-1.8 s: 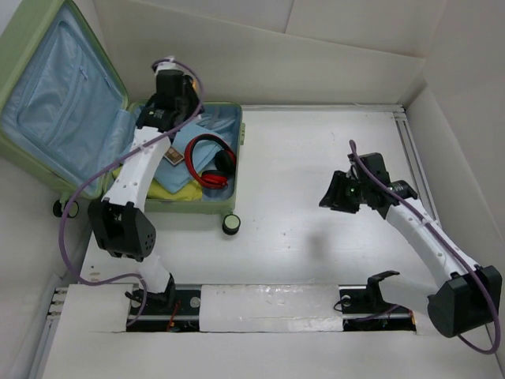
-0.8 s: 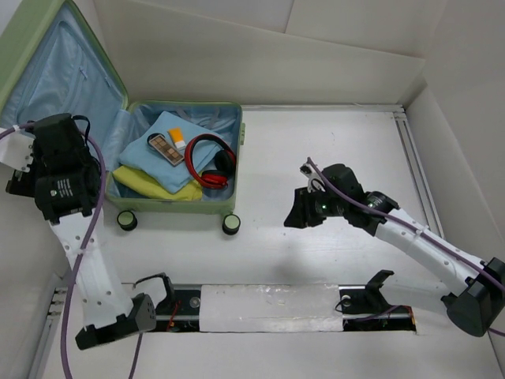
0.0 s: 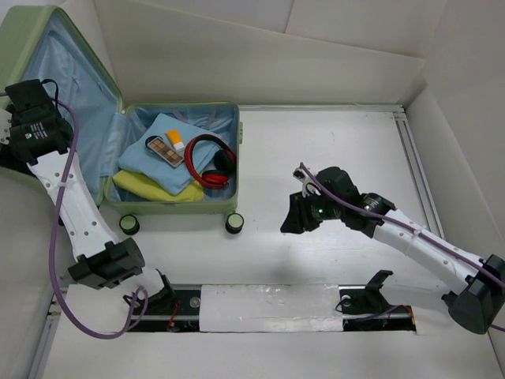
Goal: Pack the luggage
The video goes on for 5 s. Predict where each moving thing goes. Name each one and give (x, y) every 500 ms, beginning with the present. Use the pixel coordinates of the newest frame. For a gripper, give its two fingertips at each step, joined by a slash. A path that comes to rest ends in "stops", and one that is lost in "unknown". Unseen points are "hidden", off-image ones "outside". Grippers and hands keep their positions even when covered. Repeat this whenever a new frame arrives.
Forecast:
green hard-shell suitcase: (117, 126) (117, 126) (117, 126) (117, 126) (118, 125) (127, 126) (164, 146) (171, 152) (171, 150) (208, 147) (255, 144)
robot's left gripper: (29, 170)/(39, 140) (48, 146)/(65, 114) (44, 195)/(54, 163) (7, 186)/(14, 157) (9, 160)/(10, 156) (68, 138)/(72, 134) (179, 97)/(200, 93) (154, 53)/(161, 48) (95, 118)/(97, 114) (115, 147)/(116, 145) (245, 142)/(247, 141)
robot's right gripper: (281, 229)/(286, 227) (277, 234)/(282, 231) (276, 236)/(281, 233) (276, 238)/(282, 234) (276, 235)/(281, 232) (269, 225)/(275, 221) (254, 193)/(262, 190) (273, 174)/(273, 174) (263, 168)/(263, 168) (255, 164)/(255, 164) (323, 154)/(323, 154)

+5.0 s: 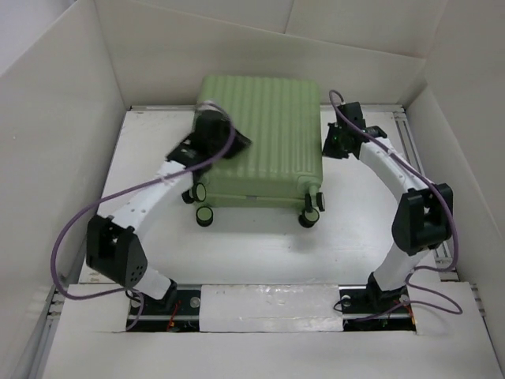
green hard-shell suitcase: (256, 144) (253, 143) (253, 143) (253, 144) (267, 162) (271, 168) (271, 168) (259, 166) (255, 157) stops
robot's left gripper: (245, 143)/(247, 141) (252, 135)/(262, 130) (168, 134)/(170, 132) (184, 168)/(187, 166) (216, 225)/(220, 224) (188, 112)/(208, 99) (189, 108)/(199, 96) (201, 143)/(210, 135) (187, 198)/(199, 192) (164, 120)/(188, 105) (151, 139)/(161, 121)
robot's right gripper: (323, 154)/(323, 154) (316, 133)/(316, 133) (319, 132)/(319, 132) (309, 126)/(309, 126) (314, 113)/(315, 113) (314, 100)/(325, 103) (344, 186)/(344, 186) (327, 199)/(327, 199) (305, 122)/(309, 123) (307, 99)/(314, 101) (282, 221)/(282, 221)

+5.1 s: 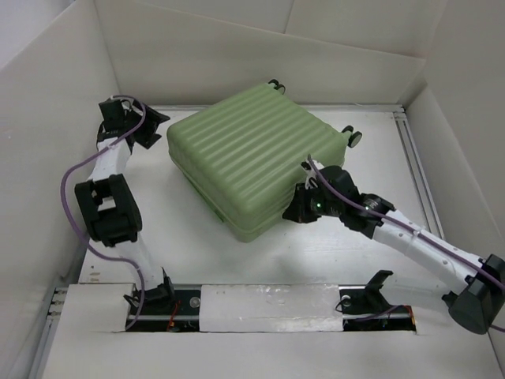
robot's left gripper: (160, 135)/(169, 118) (176, 138)/(185, 125) (178, 157)/(191, 143) (173, 183)/(178, 179) (199, 206)/(207, 202) (221, 185)/(233, 183) (212, 219)/(223, 213) (217, 217)/(227, 211) (220, 210)/(230, 205) stops
robot's right gripper: (283, 214)/(283, 214) (303, 185)/(303, 185) (326, 164)/(329, 165) (315, 206)/(320, 208) (308, 214)/(313, 214) (303, 210)/(308, 209) (292, 218)/(297, 214) (298, 211)/(302, 208) (296, 211)/(301, 208) (300, 211)/(306, 209) (297, 218)/(304, 216)

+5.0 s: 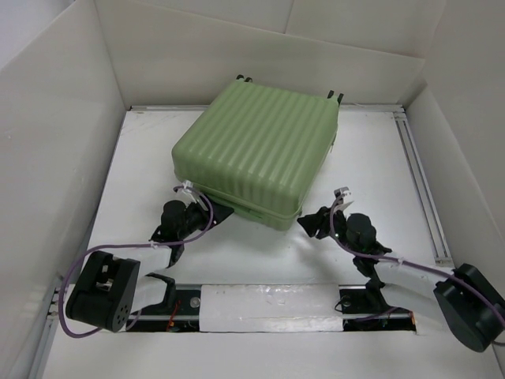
green hard-shell suitcase: (256, 152) (256, 152) (256, 152) (256, 152) (266, 153) (272, 151) (273, 153) (274, 160) (275, 161) (275, 162) (271, 164)
robot's left gripper: (223, 213)/(232, 208) (221, 206)/(231, 202) (223, 207)/(232, 202) (227, 204)/(234, 201) (232, 202)/(238, 198) (236, 200)/(242, 196) (232, 201)/(237, 198) (232, 201)/(245, 202) (190, 129)/(208, 116) (195, 155)/(206, 139) (195, 177)/(205, 160)
robot's right gripper: (297, 218)/(304, 216) (295, 214)/(302, 211) (294, 212)/(299, 209) (292, 214)/(292, 214) (292, 229)/(292, 229) (266, 228)/(266, 228) (237, 211)/(237, 211) (246, 231)/(260, 227) (316, 170)/(316, 170) (350, 179)/(350, 179) (334, 164)/(334, 164)

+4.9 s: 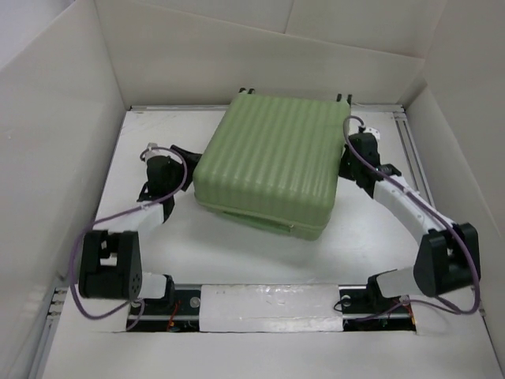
robot's left gripper: (197, 172)/(207, 156) (193, 204)/(208, 190) (195, 182)/(206, 177) (207, 213)/(217, 206) (213, 209)/(221, 203) (213, 204)/(219, 200) (210, 215)/(215, 212) (225, 229)/(230, 227) stops
robot's right gripper: (336, 168)/(336, 168) (318, 137)/(323, 138) (341, 162)/(341, 162) (325, 212)/(330, 213) (327, 200)/(334, 201) (323, 196)/(329, 195) (327, 193)/(328, 192) (301, 204)/(301, 204) (318, 197)/(324, 198) (332, 191)/(338, 193) (322, 193)/(328, 192)

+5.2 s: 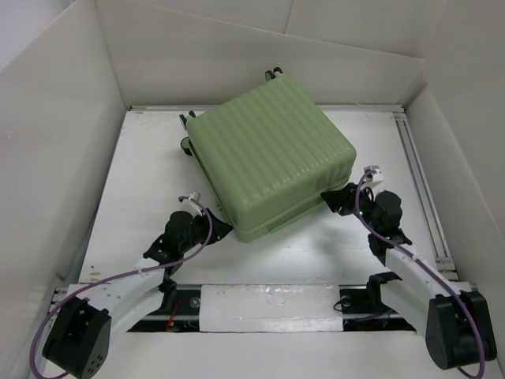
robot's left gripper: (226, 227)/(231, 226) (226, 227)/(231, 225) (227, 225)/(231, 224) (227, 222)/(231, 221) (231, 220)/(234, 220) (231, 217)/(234, 217) (231, 217)/(234, 216) (231, 217)/(234, 216) (231, 217)/(234, 216) (233, 215)/(236, 215) (239, 215)/(241, 215)
robot's right gripper: (321, 193)/(327, 192) (325, 192)/(330, 193) (322, 188)/(326, 188) (321, 187)/(321, 187) (283, 216)/(283, 216) (329, 186)/(335, 188) (325, 193)/(330, 194) (320, 193)/(325, 193) (315, 188)/(320, 188) (313, 190)/(313, 190) (288, 217)/(288, 217)

